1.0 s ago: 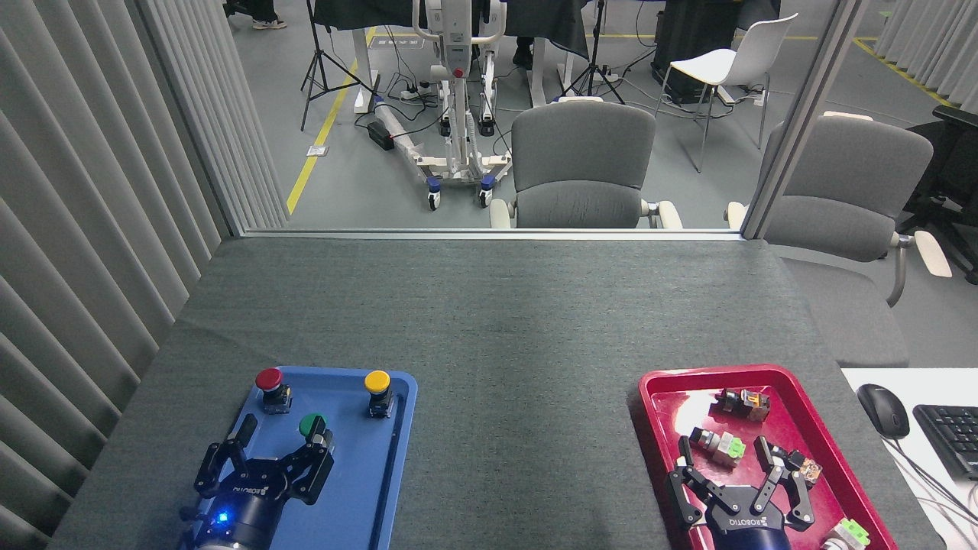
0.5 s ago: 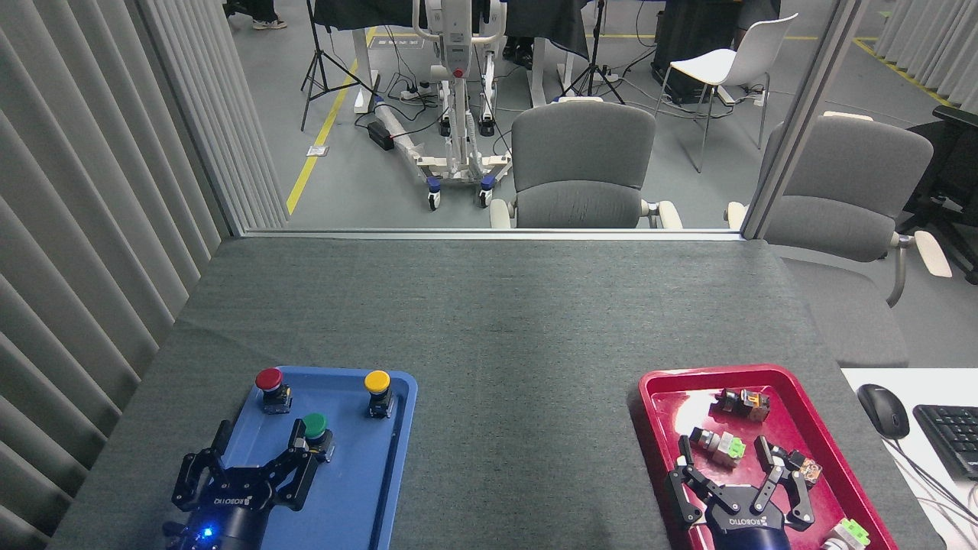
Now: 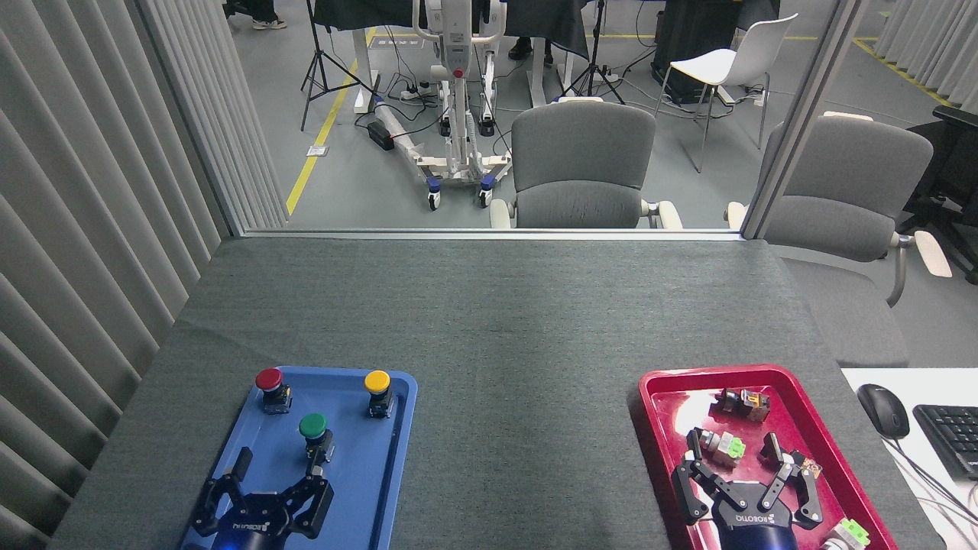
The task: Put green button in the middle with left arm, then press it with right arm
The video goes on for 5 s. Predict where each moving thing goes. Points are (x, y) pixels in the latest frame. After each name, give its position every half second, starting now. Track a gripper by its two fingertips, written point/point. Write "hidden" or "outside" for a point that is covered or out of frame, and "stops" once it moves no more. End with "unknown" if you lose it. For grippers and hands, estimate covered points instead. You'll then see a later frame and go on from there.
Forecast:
green push button: (315, 435) (315, 435) (315, 435) (315, 435) (313, 435) (343, 426) (480, 424) (533, 452) (539, 459) stops
robot's left gripper: (249, 443)/(314, 442) (260, 438)/(326, 439) (271, 442)/(332, 445) (288, 436)/(343, 439) (305, 431)/(332, 431) (314, 418)/(314, 418) (510, 422)/(510, 422) (521, 436)/(562, 473) (496, 404)/(541, 441) (284, 420)/(345, 427) (207, 465)/(275, 466)
robot's right gripper: (765, 432)/(694, 431) (768, 429)/(696, 425) (770, 430)/(699, 426) (771, 430)/(700, 427) (770, 433)/(699, 429) (762, 439)/(693, 434) (760, 439)/(691, 434) (759, 440)/(690, 435) (758, 440)/(689, 436) (698, 429)/(650, 429) (578, 421)/(567, 422)

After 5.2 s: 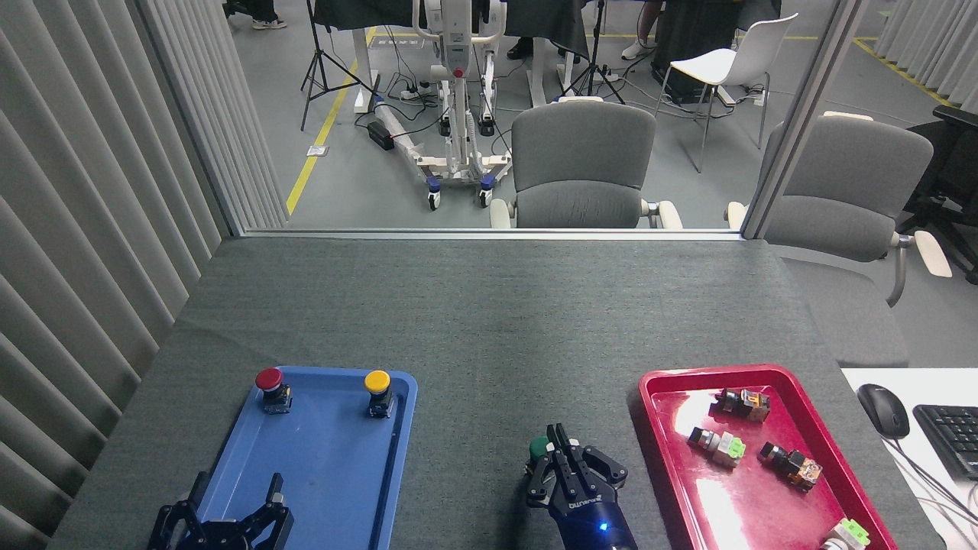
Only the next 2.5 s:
robot's left gripper: (205, 467)/(273, 468) (197, 466)/(265, 466) (186, 471)/(255, 471) (168, 470)/(237, 467) (177, 436)/(243, 433) (165, 416)/(234, 413)
robot's right gripper: (556, 426)/(552, 426) (544, 435)/(540, 435) (559, 438)/(517, 449) (588, 411)/(526, 420) (706, 440)/(639, 437) (730, 446)/(663, 445)

